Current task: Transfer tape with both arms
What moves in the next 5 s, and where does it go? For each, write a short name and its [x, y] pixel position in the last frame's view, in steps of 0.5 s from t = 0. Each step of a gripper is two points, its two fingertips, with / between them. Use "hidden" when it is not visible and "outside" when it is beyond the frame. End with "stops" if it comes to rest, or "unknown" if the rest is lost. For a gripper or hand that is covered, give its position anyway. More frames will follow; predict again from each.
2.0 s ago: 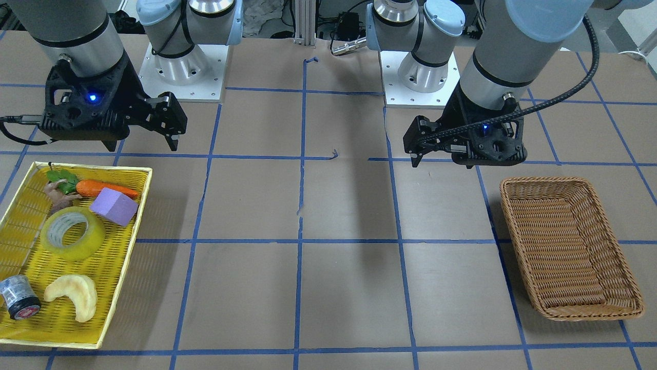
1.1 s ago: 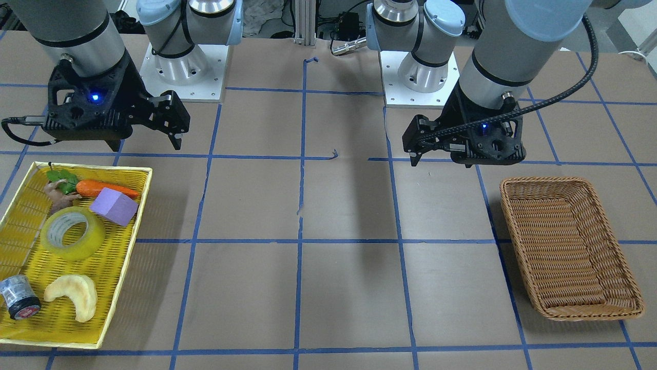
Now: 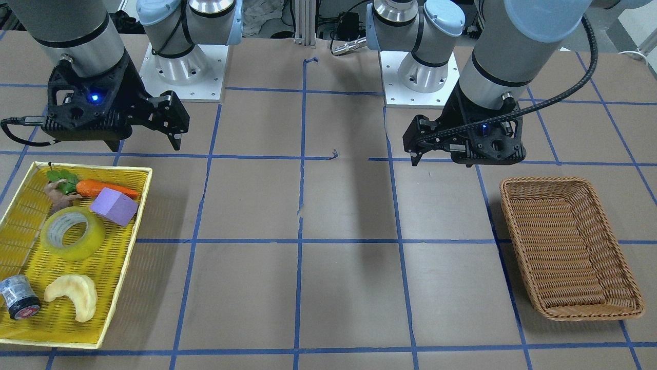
yellow tape roll: [73, 233] [73, 233] [73, 233] [73, 233] [73, 233] [73, 233] [72, 233] [63, 232] [54, 231] [123, 249] [198, 269]
robot's right gripper: [176, 145]/[120, 147] [172, 148]/[116, 149] [148, 157]/[92, 158] [81, 175]/[25, 184] [51, 208]/[4, 223] [69, 225]/[29, 240] [61, 231]/[43, 238] [42, 236]/[32, 239] [28, 237]/[17, 241] [131, 245]/[119, 248] [230, 261]/[219, 263]

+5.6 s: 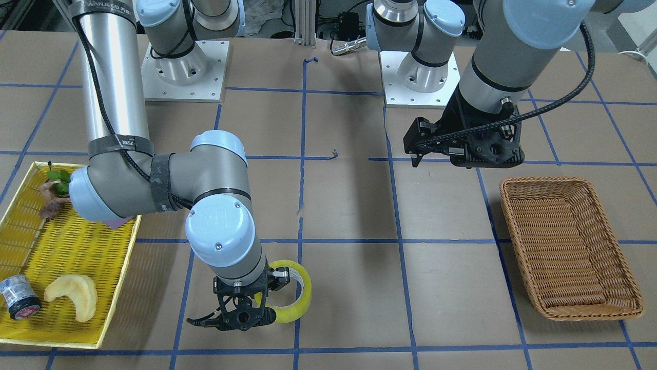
yellow tape roll: [284, 291] [288, 292] [291, 292] [294, 293] [295, 293] [295, 293] [295, 293] [295, 293] [302, 291] [338, 284] [374, 276]
robot's left gripper: [464, 165]/[415, 164] [462, 165]/[414, 164] [460, 165]/[413, 164] [454, 177]/[406, 176] [424, 212]/[377, 209] [378, 255]/[334, 252] [360, 291]/[318, 290] [344, 298]/[304, 298] [336, 284]/[300, 285] [324, 286]/[315, 286] [382, 282]/[372, 282]
robot's right gripper: [265, 289]/[255, 291] [277, 291]/[268, 293] [288, 290]/[263, 294] [277, 262]/[230, 268] [187, 187]/[133, 189] [151, 133]/[95, 133] [150, 129]/[94, 129] [151, 135]/[95, 135] stops

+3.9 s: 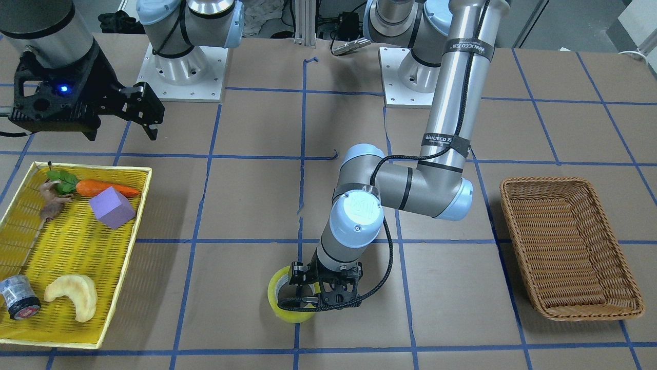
yellow tape roll: [295, 293] [331, 285] [367, 277] [414, 262] [472, 238] [531, 214] [561, 205] [554, 217] stops
robot's left gripper: [337, 285]/[300, 286] [323, 285]/[313, 286] [365, 284]/[355, 285] [453, 257]/[444, 258] [533, 218]/[524, 218] [575, 204]/[567, 203] [579, 211]/[571, 211] [578, 218]/[568, 219] [606, 221]/[577, 223] [552, 206]/[515, 211] [468, 178]/[429, 181]

